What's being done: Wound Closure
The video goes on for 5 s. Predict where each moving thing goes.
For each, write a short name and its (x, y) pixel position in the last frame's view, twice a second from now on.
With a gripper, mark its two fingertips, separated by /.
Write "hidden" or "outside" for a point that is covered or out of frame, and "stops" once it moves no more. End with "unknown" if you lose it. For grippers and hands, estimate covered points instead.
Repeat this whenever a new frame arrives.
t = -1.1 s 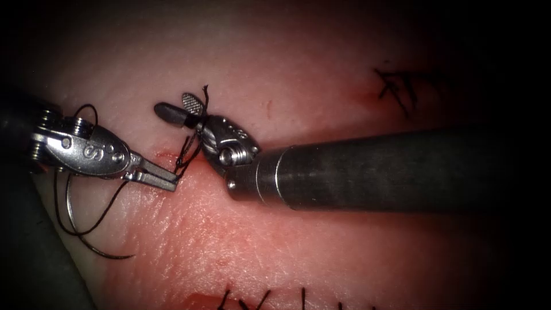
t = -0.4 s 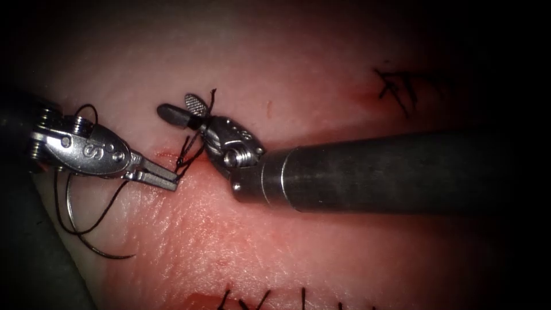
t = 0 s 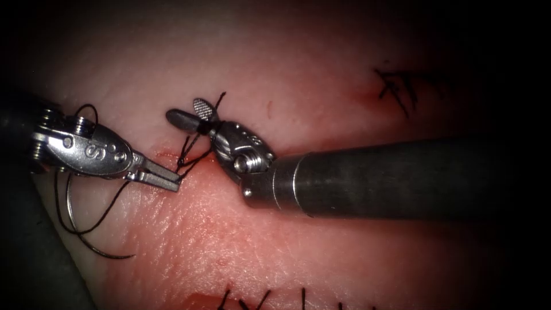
black suture thread: (130, 173) (132, 174) (133, 174) (135, 173) (135, 173) (130, 158) (133, 132) (141, 107) (143, 97) (145, 87) (145, 84)
left gripper: (181, 179)/(177, 189) (185, 181)/(182, 191) (185, 183)/(182, 193) (185, 183)/(182, 194) (183, 185)/(180, 195) (170, 143)/(167, 153) (174, 78)/(172, 86) (189, 29)/(187, 36) outside outside outside
right gripper: (166, 114)/(195, 99) (171, 116)/(201, 102) (177, 120)/(207, 105) (190, 113)/(221, 100) (203, 101)/(208, 97) (199, 99)/(203, 96) (194, 113)/(198, 109) (189, 136)/(193, 132) (176, 162)/(180, 157) (164, 188)/(168, 182) (156, 197)/(160, 190)

